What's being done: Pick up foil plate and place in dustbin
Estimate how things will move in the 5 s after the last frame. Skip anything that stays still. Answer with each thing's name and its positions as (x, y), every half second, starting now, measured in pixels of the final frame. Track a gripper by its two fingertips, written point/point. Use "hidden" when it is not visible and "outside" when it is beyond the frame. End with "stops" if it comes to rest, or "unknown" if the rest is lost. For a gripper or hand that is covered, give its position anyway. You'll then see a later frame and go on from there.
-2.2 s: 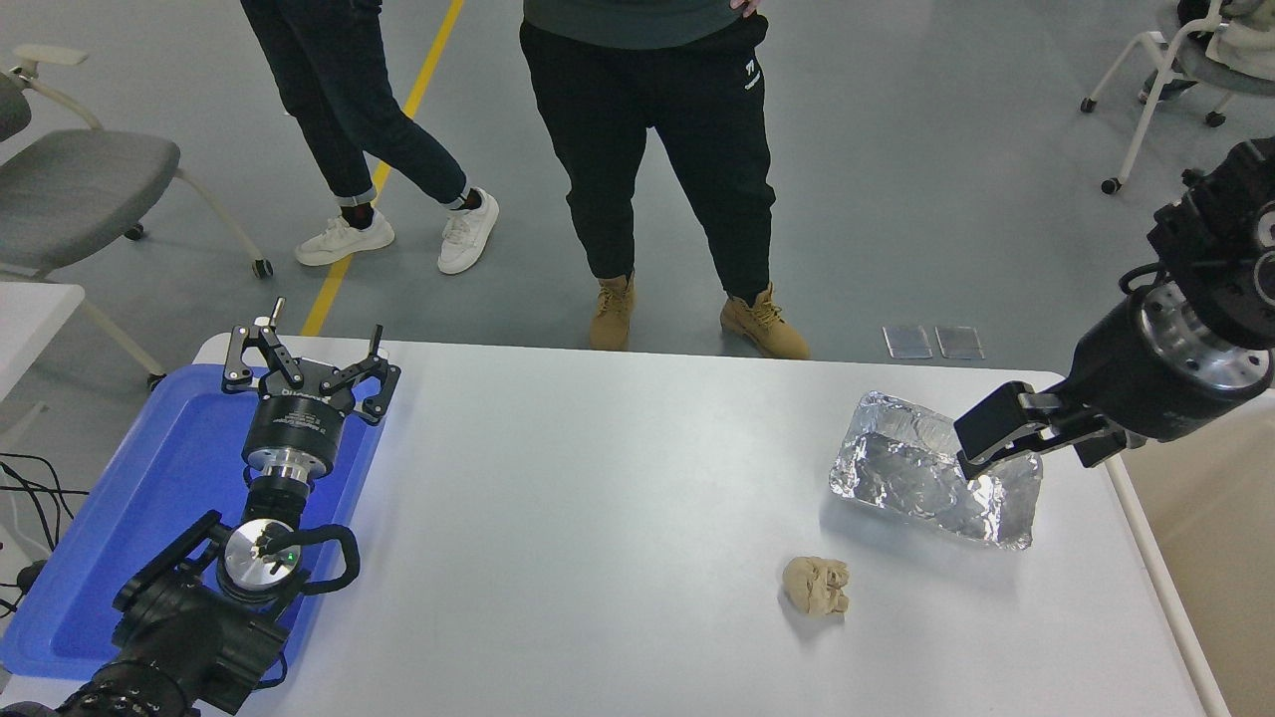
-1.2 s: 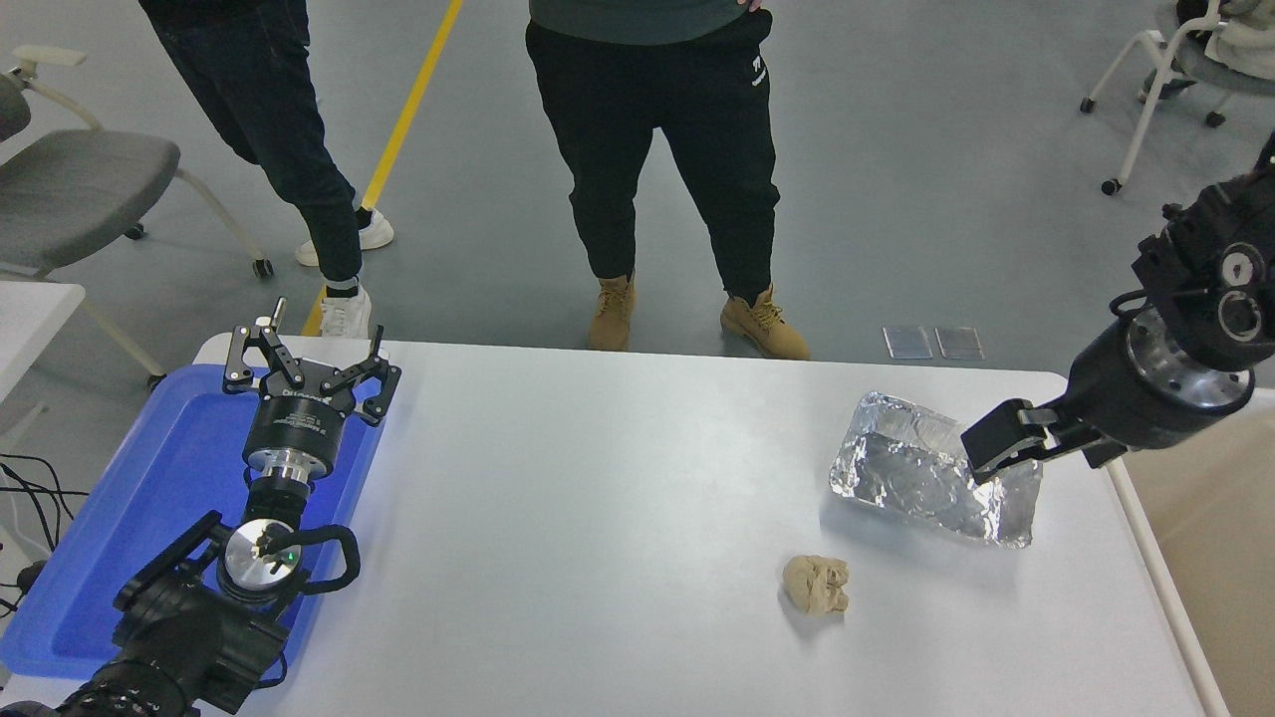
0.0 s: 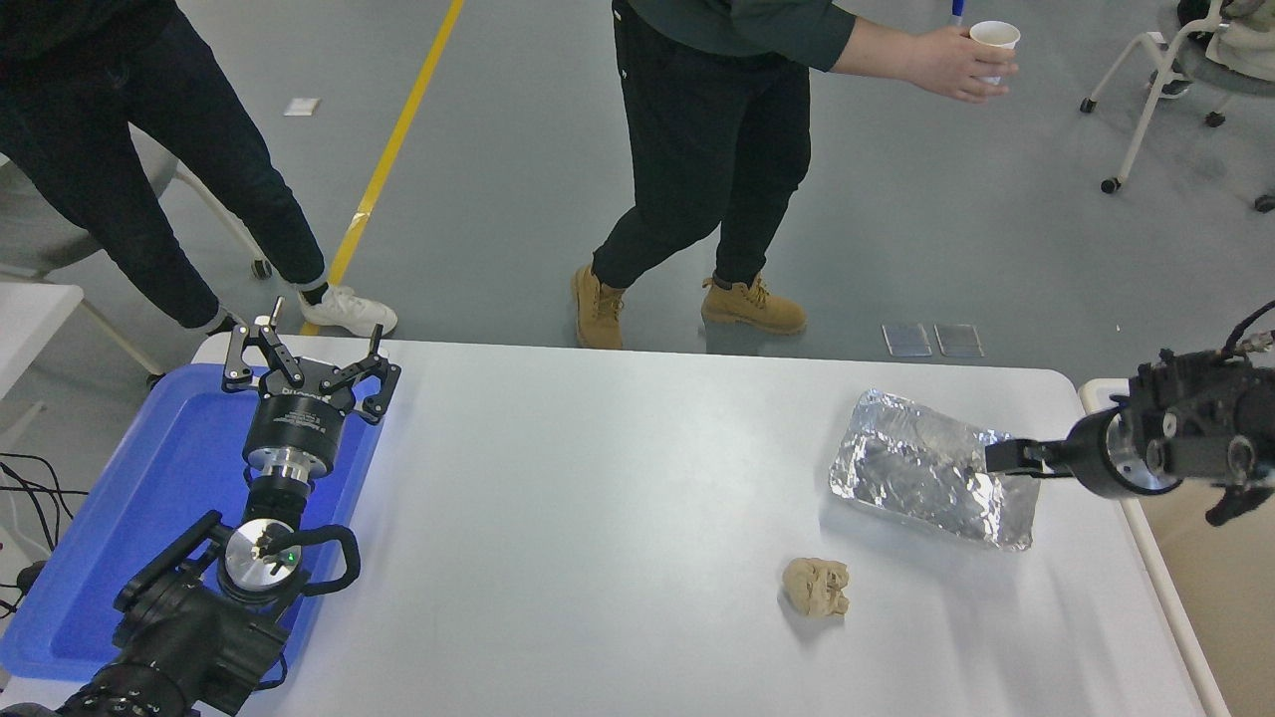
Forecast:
aluminium foil tray: (934, 470) (934, 470) (934, 470) (935, 470) (943, 458) (961, 429) (978, 407) (992, 380) (1006, 339) (1028, 321) (1138, 291)
robot's right gripper: (1001, 465)/(1086, 472) (994, 481)/(1075, 496) (1011, 494)/(1045, 504) (1029, 496)/(1029, 496) (1034, 471)/(1034, 471) (1060, 432)/(1060, 432) (1085, 401)/(1085, 401) (1106, 364)/(1106, 364) (1122, 310)/(1122, 310) (1144, 290)/(1144, 290) outside

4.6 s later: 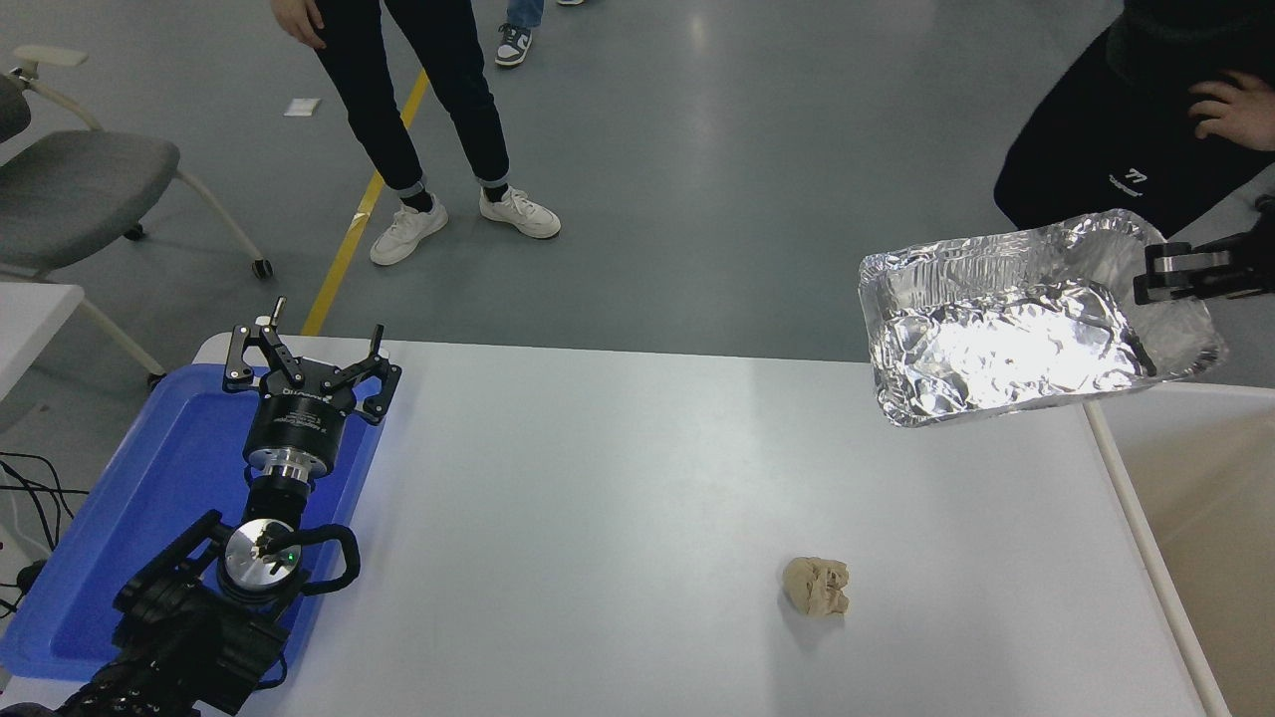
aluminium foil tray: (1036, 319) (1162, 285) (1228, 321) (1270, 368) (1273, 420) (1270, 462) (1267, 490) (1253, 531) (1225, 603) hidden hidden
robot's right gripper: (1155, 284)/(1155, 284) outside outside outside outside outside outside outside outside outside (1183, 355)/(1247, 410)

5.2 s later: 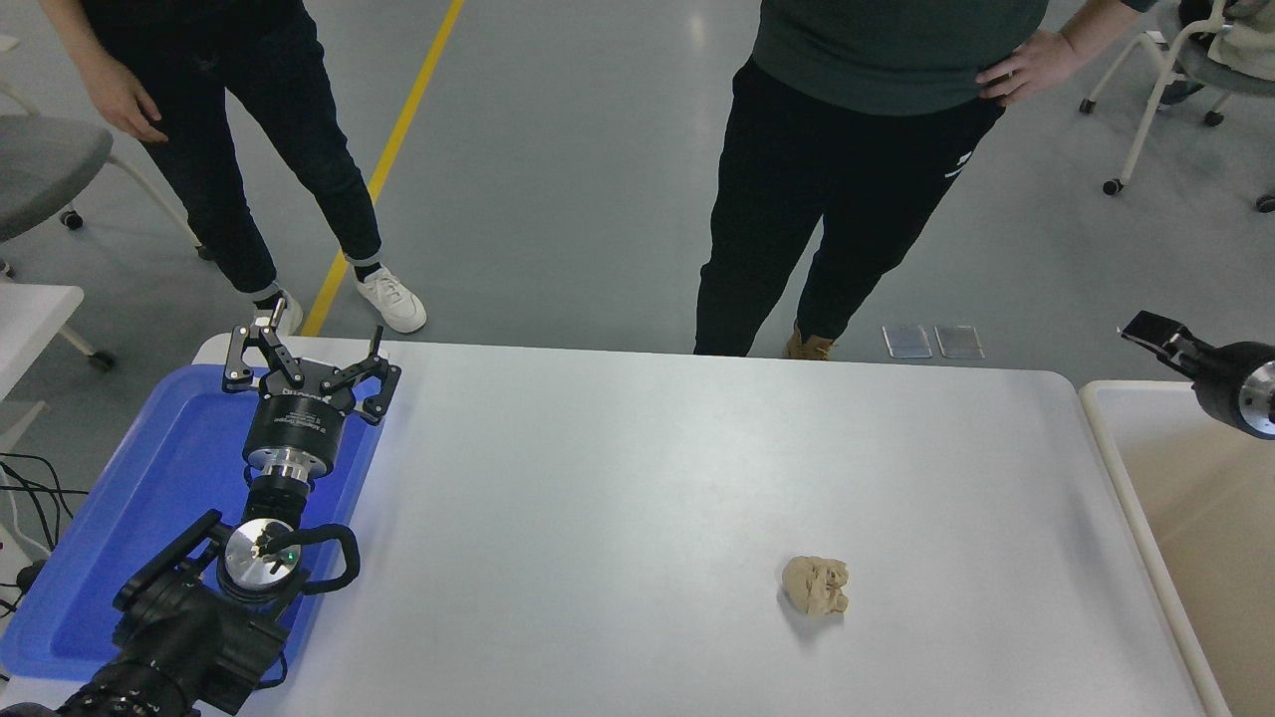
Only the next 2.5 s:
robot's right gripper: (1133, 329)/(1198, 377) (1026, 355)/(1097, 385) (951, 376)/(1029, 383) (887, 373)/(973, 365) (843, 383)/(938, 380) (832, 383)/(932, 381)

